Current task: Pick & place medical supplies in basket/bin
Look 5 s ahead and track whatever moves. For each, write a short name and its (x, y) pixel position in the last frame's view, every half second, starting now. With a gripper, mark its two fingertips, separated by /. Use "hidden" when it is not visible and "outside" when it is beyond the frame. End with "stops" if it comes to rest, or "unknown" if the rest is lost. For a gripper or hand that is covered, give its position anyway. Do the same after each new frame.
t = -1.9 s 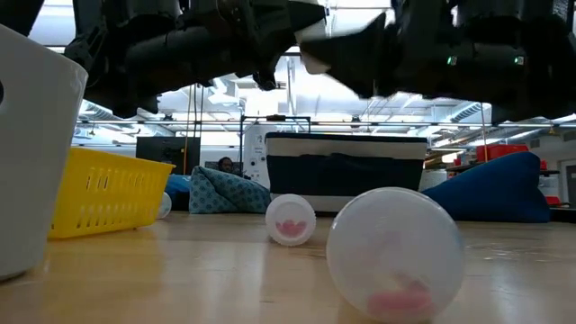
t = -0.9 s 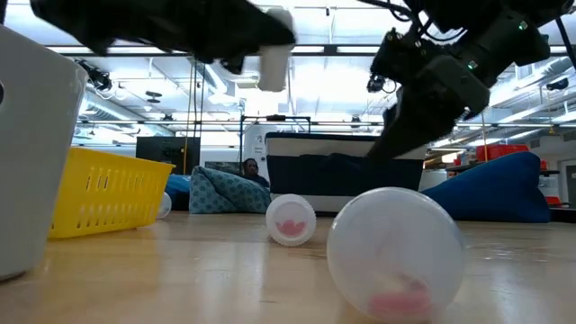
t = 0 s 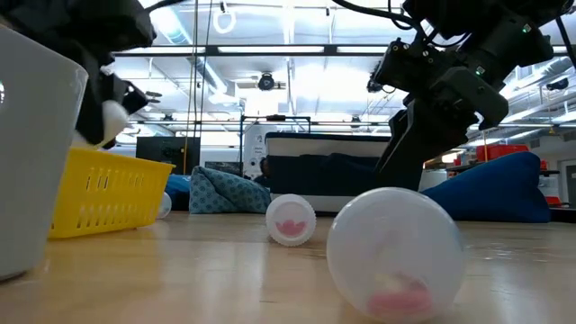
white pill bottle: (93, 129) (77, 133) (68, 135) hidden hidden hidden hidden hidden hidden hidden hidden
translucent bottle with pink pills: (158, 205) (158, 205) (158, 205) (158, 205) (158, 205) (158, 205) (158, 205) (161, 203) (166, 198) (172, 192) (192, 132)
robot's left gripper: (110, 144)/(102, 141) (73, 154)/(64, 150) (85, 156)/(42, 137) (145, 125)/(105, 98) (192, 103)/(169, 88) (168, 159)/(151, 158) (160, 173)/(143, 176) (160, 178)/(140, 182) (154, 204)/(131, 210) (159, 200)/(149, 205) (216, 144)/(209, 144)
robot's right gripper: (382, 175)/(374, 175) (382, 175)/(374, 175) (382, 175)/(374, 175) (357, 144)/(349, 146) (370, 125)/(351, 125) (367, 127)/(350, 126) (368, 130)/(351, 128) stops

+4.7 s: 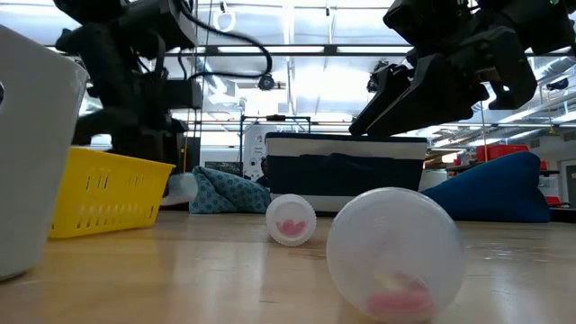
translucent bottle with pink pills: (175, 190) (203, 93) hidden hidden hidden hidden hidden hidden hidden hidden hidden
white plastic bin with handle cutout: (34, 151) (34, 151) (34, 151) (34, 151) (44, 153) (53, 155) (61, 157) stops
robot's left gripper: (177, 188)/(168, 193) (233, 104)/(225, 97) (159, 15)/outside outside outside outside outside (102, 38)/outside (220, 27)/(202, 11) (214, 41)/(220, 46) (189, 29)/(197, 39)
robot's right gripper: (368, 133)/(352, 130) (365, 129)/(350, 127) (361, 121)/(346, 121) (358, 117)/(344, 117) (358, 117)/(344, 118) (358, 118)/(344, 118) (359, 118)/(344, 118) (360, 111)/(343, 111) (348, 160)/(318, 145) (321, 188)/(287, 163) (321, 203)/(282, 169)

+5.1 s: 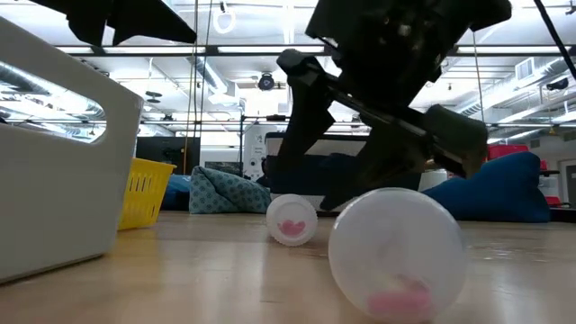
translucent bottle with pink pills: (398, 256) (398, 256) (395, 255) (397, 255) (397, 254) (371, 248) (294, 171) (193, 49) hidden hidden hidden
robot's left gripper: (187, 28)/(195, 38) (189, 28)/(197, 36) (191, 30)/(197, 36) (193, 30)/(198, 34) (195, 30)/(198, 29) (195, 31)/(198, 28) (197, 30)/(198, 24) (200, 26)/(194, 17) (191, 8)/outside outside outside
robot's right gripper: (325, 204)/(282, 167) (330, 206)/(275, 171) (371, 187)/(309, 159) (470, 135)/(343, 127) (453, 224)/(324, 188) (422, 251)/(342, 222) (386, 239)/(336, 219) (205, 66)/(194, 66) outside outside outside

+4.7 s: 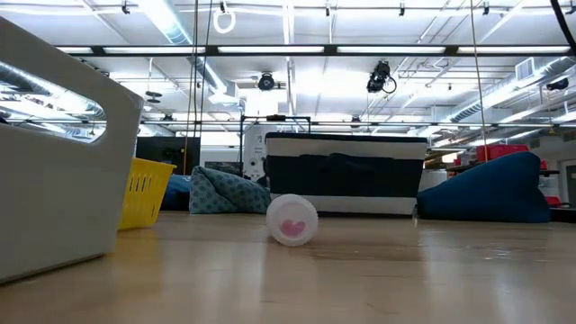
robot's left gripper: outside outside outside outside outside outside outside (30, 51)/outside outside outside outside
robot's right gripper: outside outside outside outside outside outside (236, 44)/(246, 32) (264, 99)/(266, 80) (282, 136)/(279, 113) (302, 159)/(292, 131) (306, 127)/(300, 98)

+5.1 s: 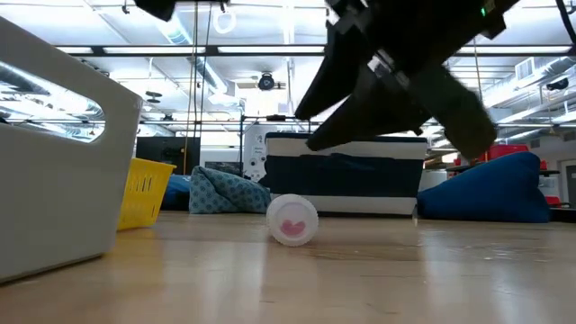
translucent bottle with pink pills: (292, 220) (292, 220) (292, 220) (292, 220) (292, 220) (292, 220) (292, 220) (292, 220) (292, 220) (299, 219) (330, 197)
white plastic bin with handle cutout: (61, 157) (61, 157) (61, 157) (61, 157) (61, 157) (61, 157) (61, 157) (68, 157) (75, 158) stops
robot's left gripper: outside (266, 18)/outside (289, 33)/(265, 12) (292, 43)/(268, 20) (281, 89)/(240, 76) (294, 145)/(235, 163) (315, 172)/(246, 199) (326, 166)/(255, 192) (325, 205)/(246, 233) (314, 206)/(276, 220) (328, 194)/(301, 206)
robot's right gripper: (309, 143)/(299, 115) (332, 116)/(326, 110) outside outside outside (445, 5)/(445, 5) (442, 15)/(442, 15) stops

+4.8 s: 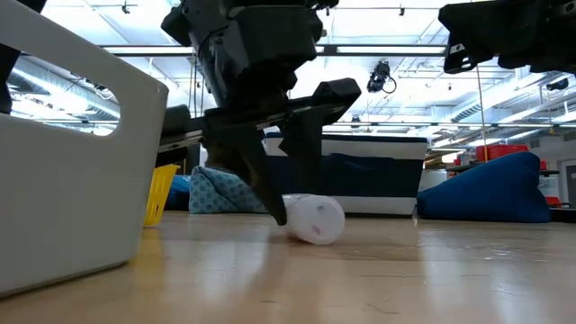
translucent bottle with pink pills: (311, 219) (358, 164) (371, 75) (381, 4) hidden (20, 34) (18, 65) (10, 78) (3, 81) (6, 84) hidden
robot's left gripper: (316, 204)/(286, 216) (359, 158)/(332, 161) (445, 17)/(436, 1) outside outside (39, 45)/outside (39, 85)/outside (6, 120)/outside outside outside (67, 110)/outside
robot's right gripper: (443, 14)/(443, 14) (445, 12)/(445, 12) (445, 12)/(445, 12) (445, 16)/(445, 16) (441, 19)/(441, 19) (429, 31)/(429, 31) stops

